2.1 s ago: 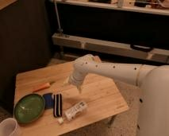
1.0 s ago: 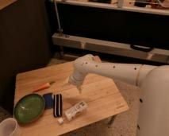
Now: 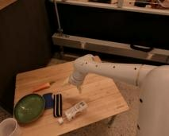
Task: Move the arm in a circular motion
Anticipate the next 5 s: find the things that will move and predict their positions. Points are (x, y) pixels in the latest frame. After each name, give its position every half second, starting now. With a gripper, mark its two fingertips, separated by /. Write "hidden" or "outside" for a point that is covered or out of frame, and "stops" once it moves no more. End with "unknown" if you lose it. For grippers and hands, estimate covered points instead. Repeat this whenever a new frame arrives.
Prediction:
robot's right gripper: (77, 91)/(61, 86) (72, 87)/(55, 85) (63, 73)/(47, 72) (69, 66)/(54, 64) (84, 69)/(70, 65) (98, 78)/(84, 72) (98, 91)/(82, 86) (81, 93)/(63, 91) (62, 88)/(44, 89) (66, 78)/(49, 78) (78, 69)/(63, 67)

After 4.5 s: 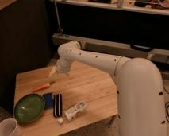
robot's right gripper: (66, 78)/(49, 78) (78, 69)/(63, 67) (96, 69)/(82, 64) (106, 78)/(92, 72) (98, 89)/(82, 84) (76, 90)/(58, 89) (60, 81)/(43, 82) (64, 71)/(48, 69) (79, 71)/(64, 67) (93, 78)/(80, 72) (99, 89)/(84, 82)

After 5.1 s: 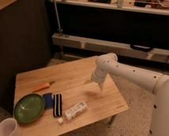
robot's right gripper: (98, 91)/(83, 85) (82, 99)/(65, 95) (63, 90)/(45, 89) (66, 78)/(49, 77) (83, 72)/(69, 68) (101, 76)/(87, 70) (106, 85)/(91, 79) (91, 92)/(74, 89) (69, 90)/(51, 91) (58, 77)/(40, 78) (67, 69)/(51, 68)

